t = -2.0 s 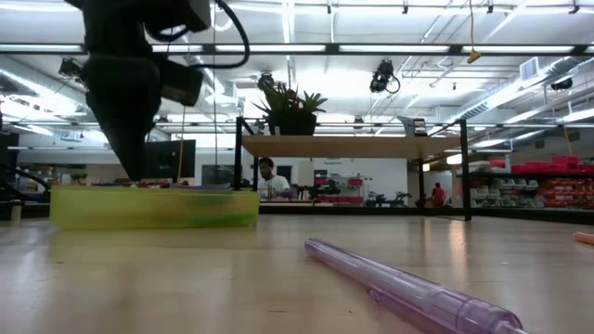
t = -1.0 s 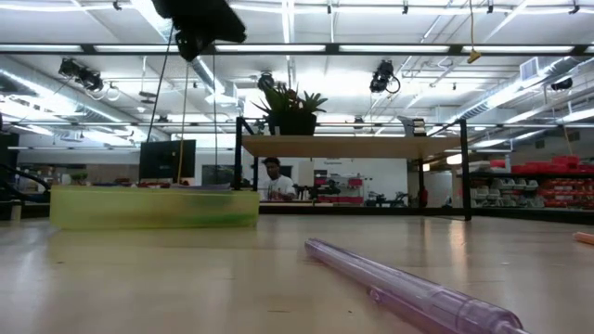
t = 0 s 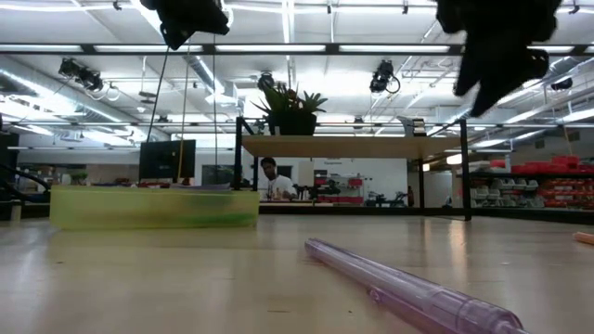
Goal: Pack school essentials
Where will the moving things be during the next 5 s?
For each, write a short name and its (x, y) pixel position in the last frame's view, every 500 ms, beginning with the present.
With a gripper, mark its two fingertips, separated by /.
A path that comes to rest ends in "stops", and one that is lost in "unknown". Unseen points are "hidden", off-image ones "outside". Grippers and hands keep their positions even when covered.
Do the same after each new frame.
translucent purple pen: (408, 287) (408, 287) (408, 287) (408, 287) (408, 287) (408, 287) (408, 287) (408, 287) (408, 287) (408, 287) (438, 279)
robot's left gripper: (226, 31)/(225, 24) (222, 39)/(221, 30) (228, 59)/(226, 48) (232, 83)/(230, 74) (241, 119)/(234, 114) (292, 162)/(276, 157) (365, 173)/(344, 165) (332, 181)/(301, 174) (343, 225)/(296, 230) (339, 263)/(293, 269) (309, 284)/(299, 286)
robot's right gripper: (457, 96)/(472, 116) (539, 156)/(567, 170) (556, 168)/outside (548, 172)/(587, 186) (508, 165)/(527, 181) (447, 105)/(465, 129) (395, 27)/(413, 57) (392, 26)/(411, 54) (393, 13)/(412, 45) (390, 8)/(410, 41) (389, 6)/(409, 40)

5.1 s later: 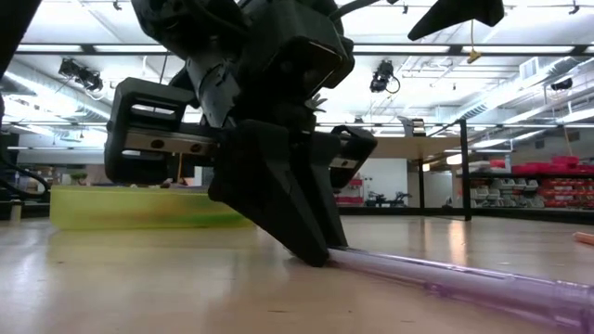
translucent purple pen: (445, 277) (430, 256) (373, 176) (295, 164) (242, 165) (188, 167) (177, 172) (166, 198) (162, 214) stops
robot's left gripper: (305, 290)/(296, 291) (308, 253)/(301, 253) (296, 167)/(291, 166) (240, 155)/(238, 154) (180, 154)/(178, 153) (159, 160)/(159, 159) (147, 168)/(148, 168) (148, 168)/(149, 166) (155, 134)/(154, 128) (195, 0)/outside (196, 1)/outside
robot's right gripper: (389, 6)/(409, 40) (392, 9)/(410, 41) (388, 17)/(406, 38) (387, 20)/(405, 38) (387, 20)/(405, 38) (384, 17)/(403, 36) (384, 17)/(403, 36) (384, 17)/(403, 36) (387, 16)/(403, 38) (398, 22)/(415, 45) (396, 35)/(415, 56)

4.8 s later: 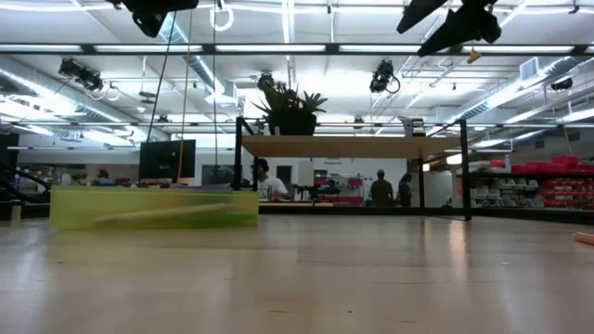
robot's right gripper: (399, 34)/(418, 56) (388, 36)/(408, 57) (385, 40)/(406, 61) (384, 38)/(404, 57) (384, 37)/(405, 57) (384, 38)/(404, 58) (383, 39)/(404, 58) (383, 38)/(404, 58) (383, 41)/(404, 60) (385, 45)/(406, 64) (399, 60)/(421, 75)

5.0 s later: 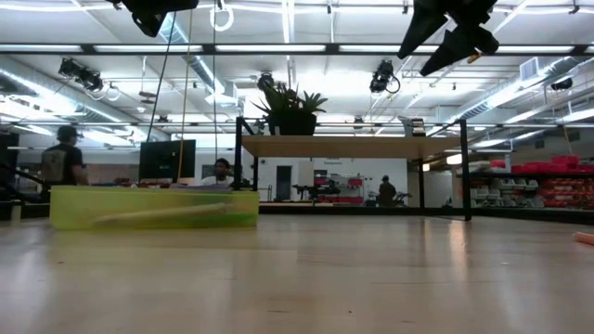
robot's left gripper: (196, 2)/outside (196, 2)/outside (196, 2)/outside (192, 5)/outside outside outside outside outside outside outside outside
robot's right gripper: (399, 60)/(421, 75) (403, 64)/(425, 81) (409, 72)/(431, 88) (412, 70)/(434, 89) (413, 68)/(434, 87) (412, 67)/(433, 86) (410, 65)/(431, 85) stops

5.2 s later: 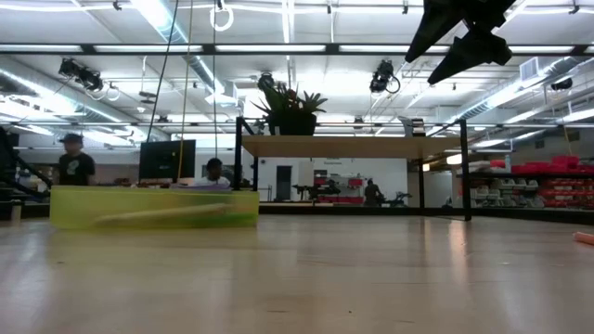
pink eraser: hidden hidden hidden hidden hidden hidden hidden (95, 159) (119, 180) (132, 182) (132, 184)
robot's left gripper: outside outside outside outside outside (6, 175)/outside (73, 134)/(47, 137) (102, 162)/(82, 165) (122, 174)/(107, 177) (128, 177)/(120, 179) (129, 178)/(126, 180)

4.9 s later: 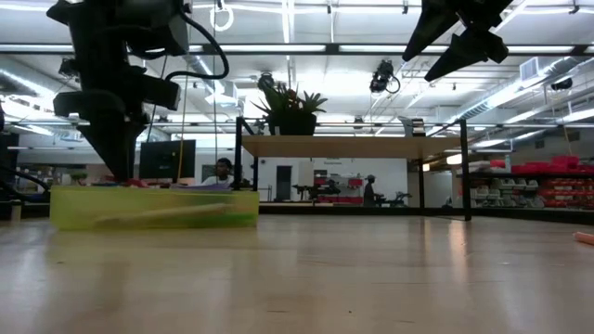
orange pen: (587, 238) (587, 238) (587, 238) (587, 238) (587, 238) (587, 238) (587, 238) (587, 238) hidden (585, 238) (572, 238)
robot's left gripper: (128, 178)/(125, 180) (129, 179)/(126, 181) (130, 172)/(126, 173) (135, 159)/(135, 157) (134, 159)/(133, 158) (152, 97)/(150, 94) (148, 40)/(148, 40) (140, 42)/(140, 42) (135, 40)/(135, 39) (133, 33)/(132, 33) (131, 48)/(128, 44)
robot's right gripper: (404, 62)/(425, 81) (404, 62)/(425, 81) (408, 62)/(429, 84) (428, 100)/(458, 120) (503, 151)/(551, 162) (551, 165)/outside (557, 180)/outside (572, 236)/outside (589, 247)/outside outside outside

